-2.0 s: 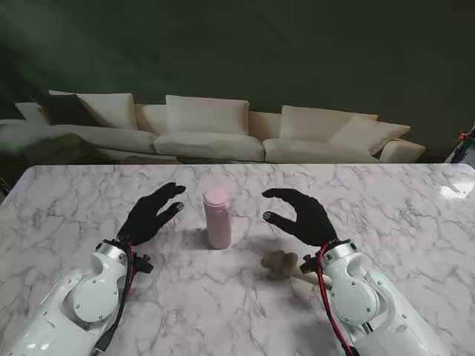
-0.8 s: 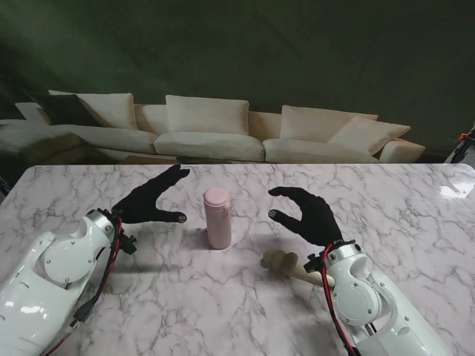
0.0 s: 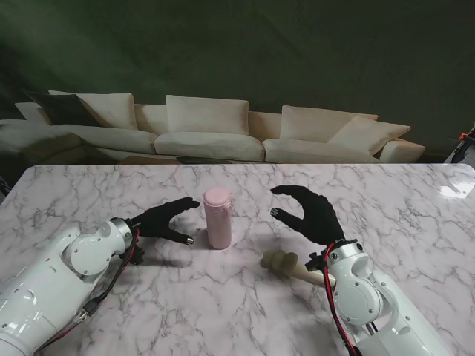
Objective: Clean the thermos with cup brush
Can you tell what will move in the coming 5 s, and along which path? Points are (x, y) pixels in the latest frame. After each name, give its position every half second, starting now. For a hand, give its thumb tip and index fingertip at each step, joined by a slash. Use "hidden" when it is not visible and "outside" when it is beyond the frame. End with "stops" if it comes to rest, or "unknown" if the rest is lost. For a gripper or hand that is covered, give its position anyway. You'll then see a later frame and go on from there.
pink thermos body: (218, 225) (218, 225) (218, 225) (218, 225) (220, 219) (219, 212) (217, 210) (215, 214) (217, 221) (221, 224) (222, 225)
pink thermos lid: (217, 200) (217, 200) (217, 200) (217, 200) (229, 197) (234, 189) (238, 190) (245, 198) (247, 209) (252, 213) (250, 219)
left robot hand: (192, 241)/(200, 204) (206, 237)/(210, 197) (214, 234)/(216, 197) (223, 234)/(222, 204) (230, 228)/(227, 195) (230, 223)/(227, 190) (227, 226)/(226, 192) (223, 234)/(227, 197) (224, 242)/(231, 204) (227, 245)/(235, 207) (226, 249)/(234, 208)
right robot hand: (272, 211)/(271, 191) (270, 212)/(270, 191) (269, 213)/(269, 191) (268, 214)/(268, 191) (267, 214)/(268, 191) (267, 214)/(268, 191) (267, 213)/(269, 189) (268, 212)/(271, 187) (255, 224)/(258, 195) (239, 225)/(243, 198) (231, 230)/(228, 212)

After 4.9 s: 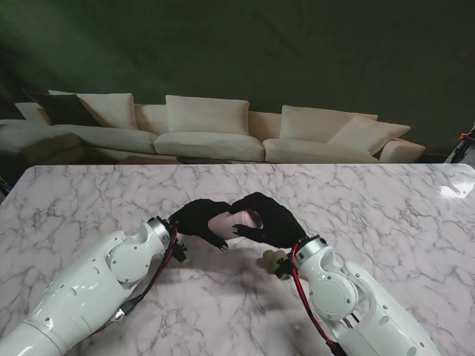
pink thermos lid: (250, 219) (251, 220) (253, 217) (254, 214) (254, 214) (255, 214) (255, 215) (256, 215) (256, 219) (257, 219) (286, 207)
left robot hand: (226, 248)/(234, 208) (228, 249)/(235, 208) (230, 247)/(238, 207) (231, 245)/(240, 205) (232, 245)/(241, 205) (232, 245)/(242, 206) stops
right robot hand: (232, 229)/(229, 211) (225, 233)/(222, 218) (236, 226)/(231, 196) (250, 229)/(250, 191) (247, 231)/(249, 194) (248, 224)/(245, 189) (249, 217)/(243, 182) (245, 231)/(250, 193) (244, 236)/(240, 207) (248, 235)/(237, 214) (275, 223)/(265, 202)

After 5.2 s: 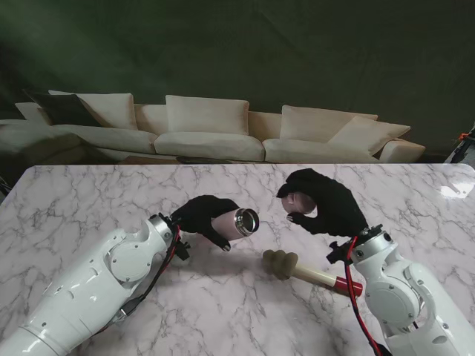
pink thermos lid: (299, 201) (331, 212) (332, 224) (331, 229) stops
right robot hand: (287, 217)/(278, 196) (322, 226)/(313, 208) (323, 236)/(314, 221) (319, 241)/(313, 225) (313, 242)/(311, 215) (310, 257)/(312, 225) (307, 272)/(312, 235) (306, 283)/(312, 250) (305, 292)/(312, 265) (310, 281)/(314, 265) (306, 277)/(312, 261)

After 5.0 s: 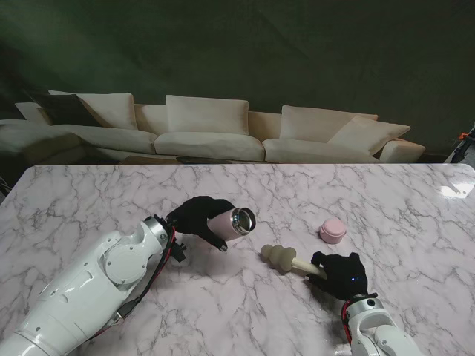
sponge cup brush with cream and red handle: (311, 268) (314, 267) (317, 245) (313, 232) (306, 222) (302, 217) (300, 220) (296, 218) (292, 215) (287, 216) (282, 217)
left robot hand: (225, 249)/(235, 209) (223, 251)/(236, 211) (222, 250)/(238, 211) (223, 249)/(239, 210) (224, 249)/(240, 210) (224, 248)/(241, 210) (224, 248)/(241, 209) (227, 248)/(243, 210) stops
right robot hand: (306, 277)/(312, 261) (311, 277)/(316, 259) (320, 258)/(321, 237) (317, 245)/(316, 224) (311, 234)/(309, 213) (308, 228)/(304, 208) (308, 229)/(301, 210) (303, 226)/(294, 209) (297, 224)/(287, 206) (289, 225)/(279, 209) (281, 227)/(271, 211)

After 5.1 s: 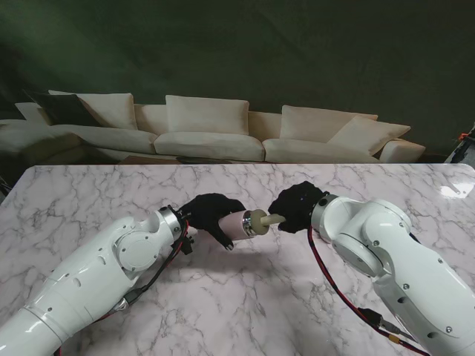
sponge cup brush with cream and red handle: (281, 217) (281, 219) (279, 218) (279, 216) (284, 212) (284, 211) (283, 213) (281, 214) (279, 216) (271, 220) (268, 221)
right robot hand: (279, 228)/(269, 211) (276, 229)/(266, 214) (273, 229)/(263, 214) (270, 229)/(261, 212) (269, 232)/(260, 207) (269, 229)/(255, 198) (286, 227)/(270, 195) (302, 221)/(287, 196) (300, 221)/(286, 201) (288, 225)/(276, 205) (283, 227)/(272, 208)

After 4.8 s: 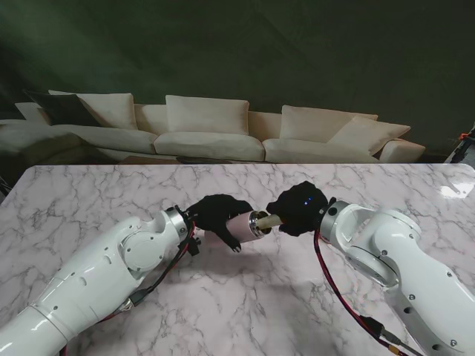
sponge cup brush with cream and red handle: (266, 222) (269, 220) (263, 222) (269, 219) (269, 219) (263, 223) (267, 219) (266, 219) (263, 220) (267, 220) (278, 217)
right robot hand: (280, 228)/(268, 209) (286, 225)/(274, 207) (279, 227)/(267, 209) (285, 225)/(274, 206) (285, 225)/(275, 205) (278, 229)/(267, 209) (282, 226)/(272, 206) (281, 226)/(271, 206) (278, 228)/(268, 207) (282, 227)/(272, 206) (292, 225)/(284, 203)

